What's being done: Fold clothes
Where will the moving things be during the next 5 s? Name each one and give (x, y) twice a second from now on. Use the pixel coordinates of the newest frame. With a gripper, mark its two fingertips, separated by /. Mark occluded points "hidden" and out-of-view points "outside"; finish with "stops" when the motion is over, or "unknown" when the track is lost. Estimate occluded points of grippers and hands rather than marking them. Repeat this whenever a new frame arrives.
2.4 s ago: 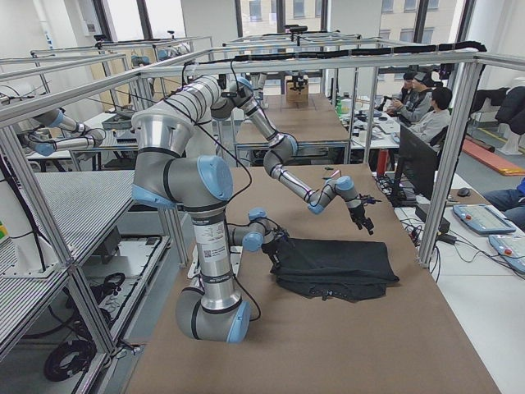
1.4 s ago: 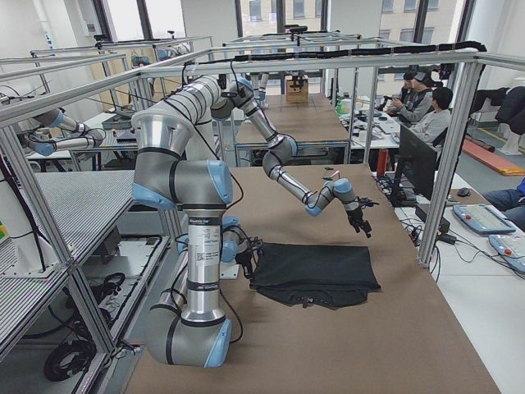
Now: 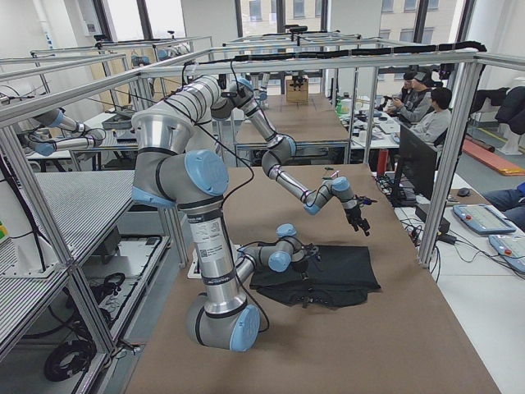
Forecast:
left gripper: (304, 279)/(308, 276) (287, 281)/(291, 278) (269, 284)/(275, 280) (252, 286)/(258, 281) (250, 288)/(257, 283) (249, 290)/(258, 285) (249, 292)/(258, 287) (250, 293)/(259, 288) (257, 284)/(260, 282) (259, 279)/(262, 278) (260, 277)/(263, 276)
right gripper: (357, 231)/(367, 236) (357, 231)/(368, 235) (357, 230)/(368, 234) (358, 229)/(368, 233) (358, 229)/(369, 233) (358, 228)/(369, 232) (358, 228)/(369, 231) (358, 228)/(369, 231) (356, 228)/(367, 230) (328, 228)/(338, 229) (290, 230)/(299, 229)

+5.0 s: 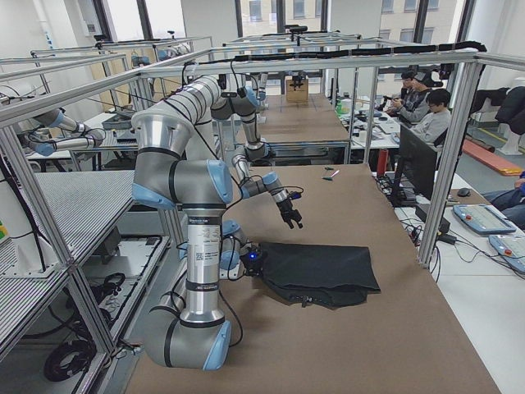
black t-shirt: (317, 273) (317, 273) (318, 272) (318, 272) (318, 270) (322, 270) (334, 271) (344, 274) (351, 278) stops
left gripper: (260, 277)/(262, 276) (261, 277)/(264, 276) (262, 277)/(264, 275) (262, 277)/(265, 275) (268, 270)/(270, 268) (285, 263)/(288, 262) (331, 266)/(333, 264) (365, 272)/(368, 268) (380, 284)/(383, 277) (401, 325)/(409, 320) (423, 367)/(435, 365)
right gripper: (292, 229)/(301, 228) (266, 239)/(274, 238) (261, 240)/(267, 240) (261, 240)/(264, 240) (262, 229)/(265, 228) (277, 219)/(279, 218) (328, 230)/(330, 230) (361, 236)/(366, 235) (366, 232)/(377, 229) (360, 210)/(370, 208) (355, 187)/(362, 187)

